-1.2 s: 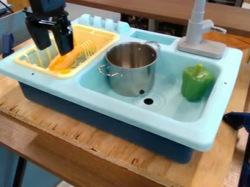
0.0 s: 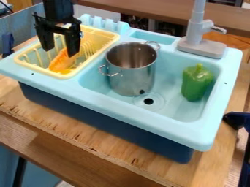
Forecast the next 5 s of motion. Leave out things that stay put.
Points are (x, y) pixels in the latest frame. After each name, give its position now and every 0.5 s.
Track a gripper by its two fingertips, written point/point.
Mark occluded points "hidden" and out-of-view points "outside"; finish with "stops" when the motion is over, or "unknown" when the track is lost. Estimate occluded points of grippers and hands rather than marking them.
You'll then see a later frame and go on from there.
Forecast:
toy bread loaf: (66, 59) (66, 59) (65, 57) (77, 47) (89, 36) (114, 42) (148, 59) (150, 70) (156, 83) (159, 93) (155, 92)
black robot gripper: (49, 49)/(73, 55) (54, 55)/(77, 61) (57, 59)/(72, 64) (67, 50)/(82, 54) (76, 40)/(92, 44) (100, 47)/(116, 50) (133, 65)/(150, 66) (135, 75)/(153, 78) (141, 86)/(159, 92) (144, 96)/(162, 105) (140, 95)/(158, 103)

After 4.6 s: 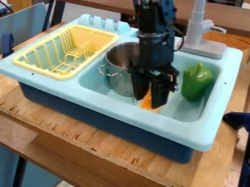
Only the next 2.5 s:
toy bread loaf: (157, 94) (154, 92) (157, 102) stops
black robot gripper: (141, 98)/(159, 107) (139, 94)/(157, 102) (140, 92)/(164, 104) (127, 59)/(154, 73) (93, 43)/(120, 51) (78, 38)/(105, 43)

